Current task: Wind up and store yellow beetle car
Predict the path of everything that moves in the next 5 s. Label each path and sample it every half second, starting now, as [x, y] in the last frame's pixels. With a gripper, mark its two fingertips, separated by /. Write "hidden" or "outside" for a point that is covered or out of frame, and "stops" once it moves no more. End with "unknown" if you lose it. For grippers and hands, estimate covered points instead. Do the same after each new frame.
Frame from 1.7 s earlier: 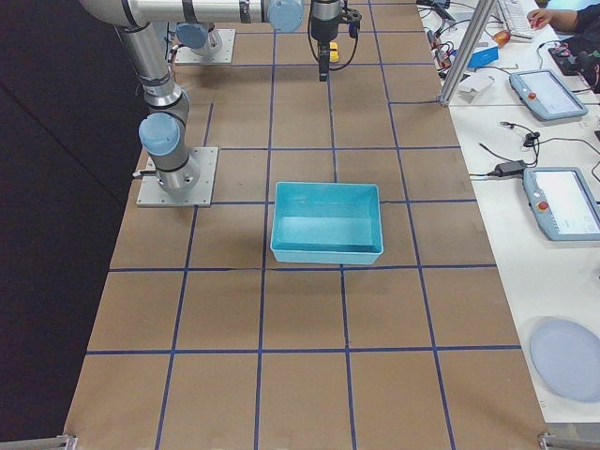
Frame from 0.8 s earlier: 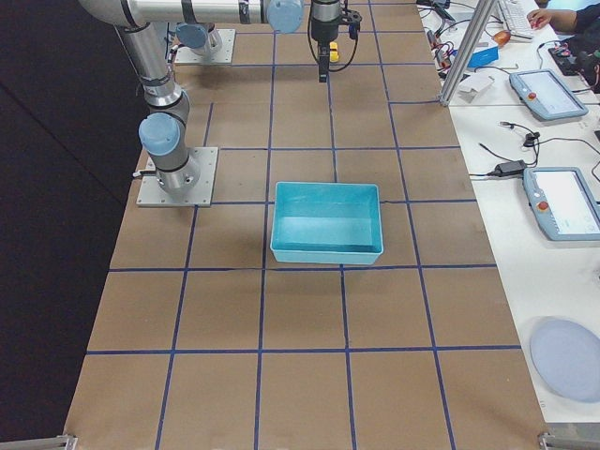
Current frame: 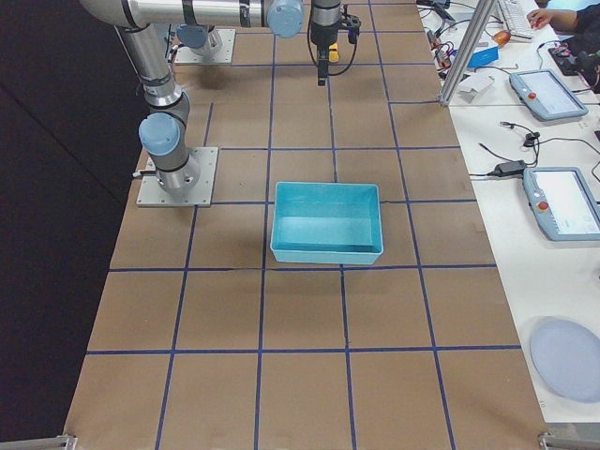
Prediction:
robot's left gripper: [334, 3]/[330, 13] [342, 24]/[330, 32] [342, 34]/[326, 39] [341, 40]/[323, 42] [340, 41]/[321, 40] [341, 43]/[324, 43] [342, 45]/[325, 45] [341, 47]/[325, 47] [340, 48]/[331, 48] stops

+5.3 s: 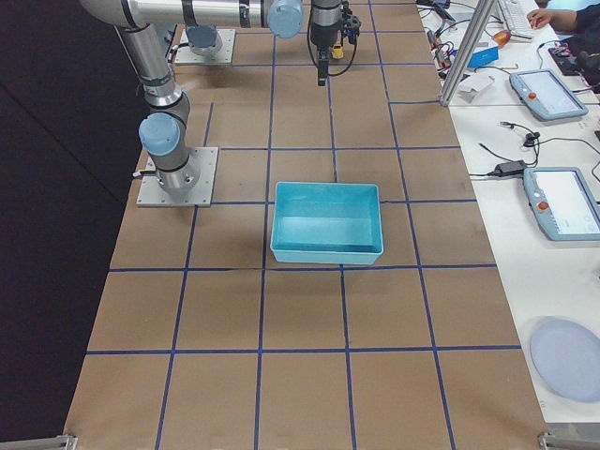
robot's left gripper: [341, 46]/[333, 47] [341, 46]/[332, 47] [340, 46]/[332, 46] [339, 43]/[331, 44] [339, 41]/[331, 42] [339, 40]/[331, 41] [339, 39]/[331, 40] [340, 39]/[331, 40] [339, 37]/[331, 38] stops

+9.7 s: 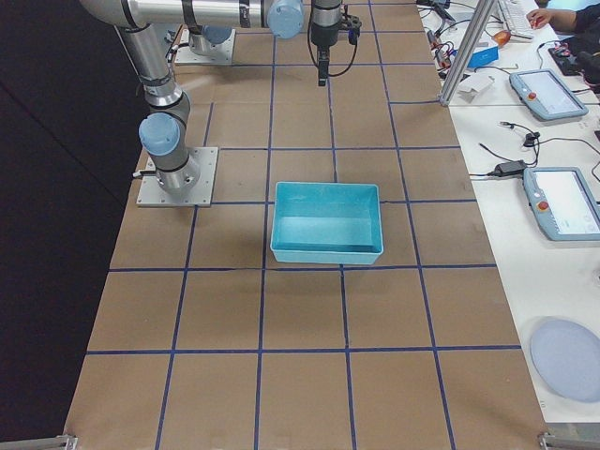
robot's left gripper: [333, 25]/[325, 26] [332, 24]/[324, 25] [331, 22]/[323, 23] [330, 21]/[323, 22] [329, 19]/[321, 20] [328, 18]/[320, 19] [327, 17]/[319, 18] [325, 15]/[317, 16] stops

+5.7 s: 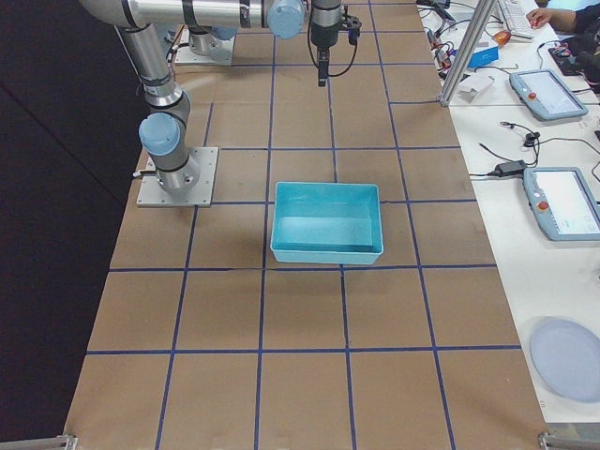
yellow beetle toy car: hidden hidden hidden hidden [327, 79] [329, 93] [329, 95] stops
robot's left gripper: [326, 8]/[310, 11] [327, 6]/[311, 9] [328, 6]/[311, 8] [328, 6]/[311, 8] [328, 5]/[311, 8] [328, 5]/[311, 8] [330, 3]/[313, 6] outside/[318, 2] outside/[319, 4] outside/[319, 0] outside
robot's right gripper: [322, 67]/[321, 85] [322, 67]/[321, 85] [322, 67]/[321, 85] [322, 67]/[321, 85] [322, 67]/[321, 85] [322, 67]/[321, 85] [322, 67]/[321, 85] [323, 66]/[323, 84] [324, 56]/[330, 74] [316, 52]/[329, 67] [314, 64]/[332, 74]

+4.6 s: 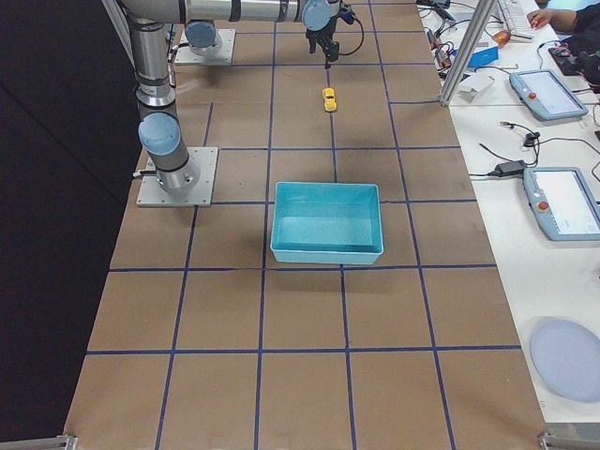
yellow beetle toy car: [329, 99] [329, 99] [329, 99] [329, 99] [329, 99] [329, 99] [337, 99] [342, 109] [340, 146] [337, 184] [336, 203]
robot's right gripper: [314, 54]/[327, 68] [315, 66]/[335, 75] [321, 80]/[343, 81] [321, 95]/[341, 93] [321, 98]/[339, 96] [323, 98]/[333, 97] [326, 92]/[337, 90] [341, 102]/[353, 104] [347, 140]/[359, 146] [342, 179]/[350, 189] [327, 203]/[331, 215]

